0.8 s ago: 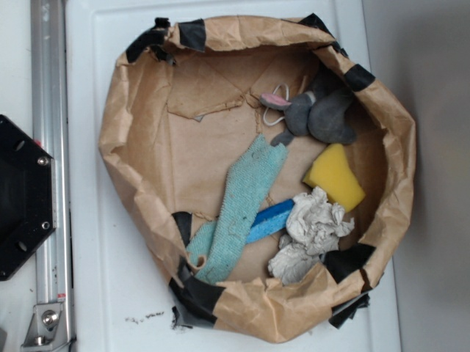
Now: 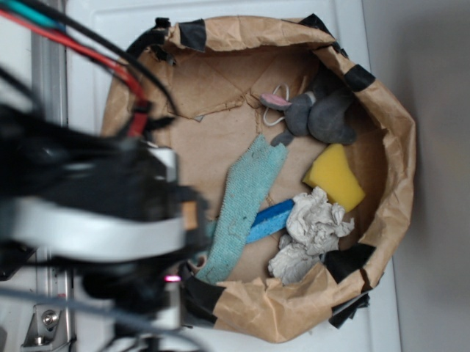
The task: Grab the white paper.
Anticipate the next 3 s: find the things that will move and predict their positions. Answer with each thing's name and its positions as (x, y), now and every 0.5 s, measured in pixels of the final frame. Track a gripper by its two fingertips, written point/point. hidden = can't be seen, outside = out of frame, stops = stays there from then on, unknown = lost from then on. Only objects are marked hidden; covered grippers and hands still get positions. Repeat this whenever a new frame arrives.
crumpled white paper: (309, 235) (309, 235) (309, 235) (309, 243) (310, 246) (291, 242) (279, 239)
robot's right gripper: (153, 167)/(161, 265) (270, 179)/(292, 254) (290, 135)/(318, 209) (304, 147)/(331, 211) (316, 203)/(333, 259) (313, 231)/(323, 266) (279, 144)/(284, 185)

